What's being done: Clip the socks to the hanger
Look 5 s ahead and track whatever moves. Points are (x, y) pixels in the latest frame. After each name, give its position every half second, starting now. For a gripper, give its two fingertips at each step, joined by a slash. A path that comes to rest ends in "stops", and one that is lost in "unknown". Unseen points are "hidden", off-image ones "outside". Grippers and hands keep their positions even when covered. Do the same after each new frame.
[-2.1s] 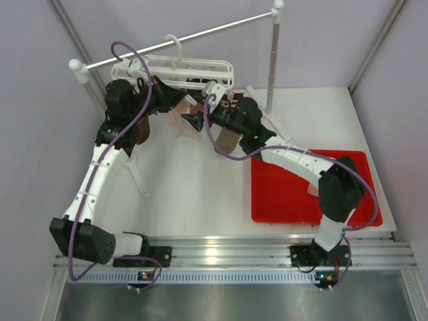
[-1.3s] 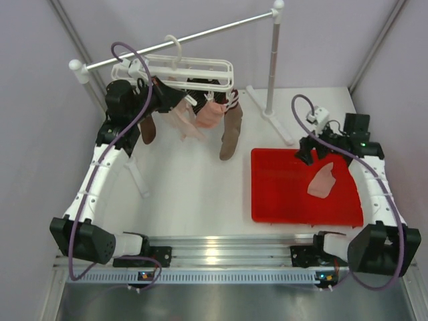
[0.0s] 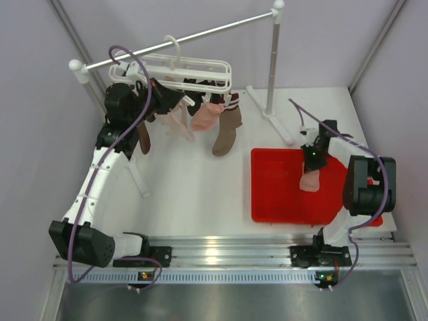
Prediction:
pale pink sock: (310, 179) (301, 187) (301, 187) (301, 187) (300, 186) (292, 170) (290, 172) (292, 182) (295, 183) (293, 184) (290, 183)
robot's right gripper: (304, 172)/(305, 171) (294, 192)/(294, 183) (293, 179)/(296, 171) (287, 182)/(291, 173) (279, 181)/(280, 179) (282, 160)/(283, 160) (298, 152)/(298, 152) (282, 182)/(282, 181) (279, 183)/(281, 174) (286, 191)/(290, 181) (288, 187)/(288, 185)

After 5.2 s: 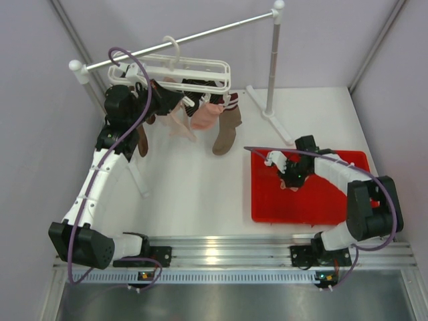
pale pink sock: (290, 183) (263, 150) (229, 135) (206, 122) (203, 117) (202, 117) (201, 116) (199, 116) (197, 114) (197, 114) (193, 112)
robot's left gripper: (182, 94)/(182, 94) (182, 94)/(182, 94) (183, 95)/(183, 95) (184, 95)/(184, 95) (184, 95)/(185, 95) (185, 95)/(185, 95) (186, 95)/(186, 95) (185, 95)/(186, 95) (185, 95)/(186, 95) (181, 101)/(190, 100) (167, 102)/(182, 101)
robot's right gripper: (287, 185)/(287, 184) (269, 147)/(269, 146) (226, 130)/(226, 129) (204, 121)/(204, 120) (202, 116)/(202, 116) (199, 114)/(199, 114) (199, 113)/(199, 113) (197, 110)/(197, 110) stops

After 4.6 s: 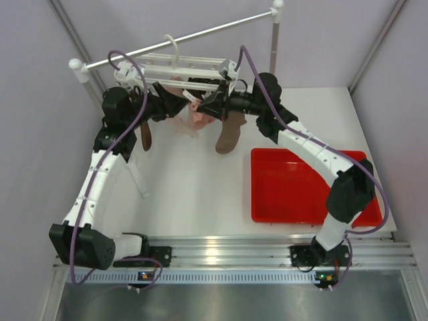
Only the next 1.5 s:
pale pink sock: (197, 114) (189, 110) stops
robot's left gripper: (176, 101)/(187, 99) (165, 106)/(181, 106) (154, 133)/(175, 135) (144, 158)/(167, 164)
robot's right gripper: (194, 108)/(195, 107) (198, 117)/(200, 110) (220, 144)/(228, 122) (268, 164)/(285, 147)

